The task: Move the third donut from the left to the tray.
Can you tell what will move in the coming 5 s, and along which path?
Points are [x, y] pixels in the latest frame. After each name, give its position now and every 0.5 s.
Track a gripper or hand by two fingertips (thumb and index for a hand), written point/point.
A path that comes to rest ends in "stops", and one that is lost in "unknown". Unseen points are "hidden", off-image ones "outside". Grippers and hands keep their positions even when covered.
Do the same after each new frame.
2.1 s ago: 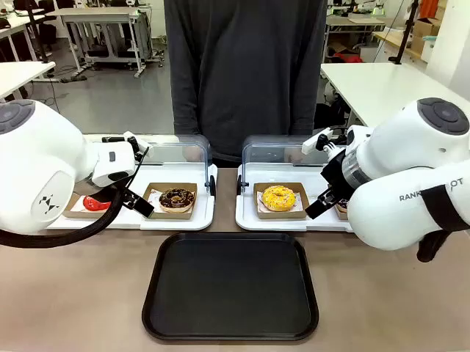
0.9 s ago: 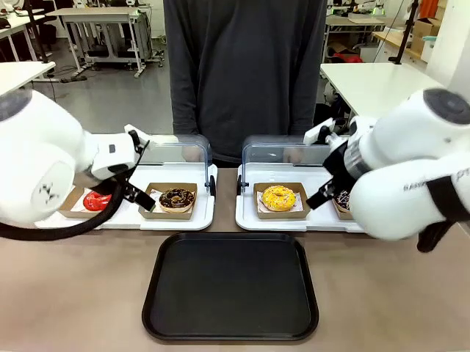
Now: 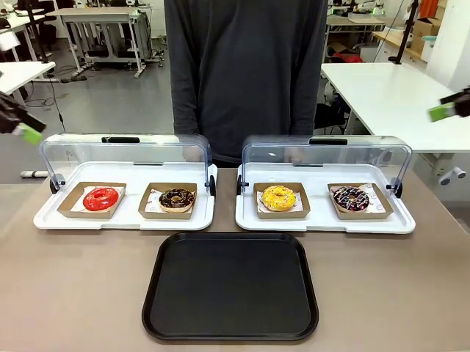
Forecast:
robot's left gripper: [36, 147]/[41, 135] outside outside outside outside stops
robot's right gripper: [440, 107]/[429, 117] outside outside outside stops

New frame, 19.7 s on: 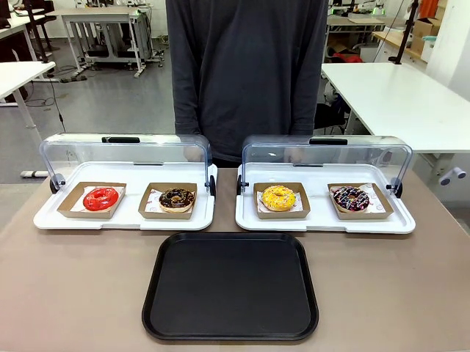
hand on the right: [290, 160]/[295, 166] [290, 160]/[295, 166] [290, 160]/[295, 166] [289, 160]/[295, 166] [289, 160]/[295, 166] [289, 160]/[295, 166] [289, 160]/[295, 166] [289, 160]/[295, 166] [289, 160]/[295, 166] [286, 139]/[288, 151] [282, 117]/[282, 136]

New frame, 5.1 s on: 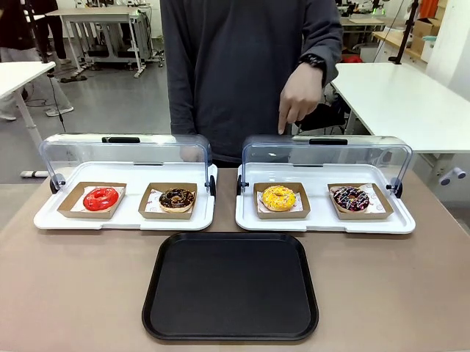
hand on the left: [197, 160]/[192, 166] [192, 160]/[187, 166] [169, 160]/[163, 167] [178, 160]/[172, 168] [190, 160]/[185, 167] [196, 160]/[191, 167] stops
hand on the right: [281, 113]/[281, 133] [275, 120]/[277, 141] [271, 120]/[276, 142] [272, 121]/[277, 142] stops
robot's right gripper: outside outside outside outside outside [426, 111]/[427, 134] [358, 157]/[365, 191] [348, 172]/[355, 206] [344, 173]/[351, 207] [314, 188]/[319, 218] [299, 190]/[301, 220]

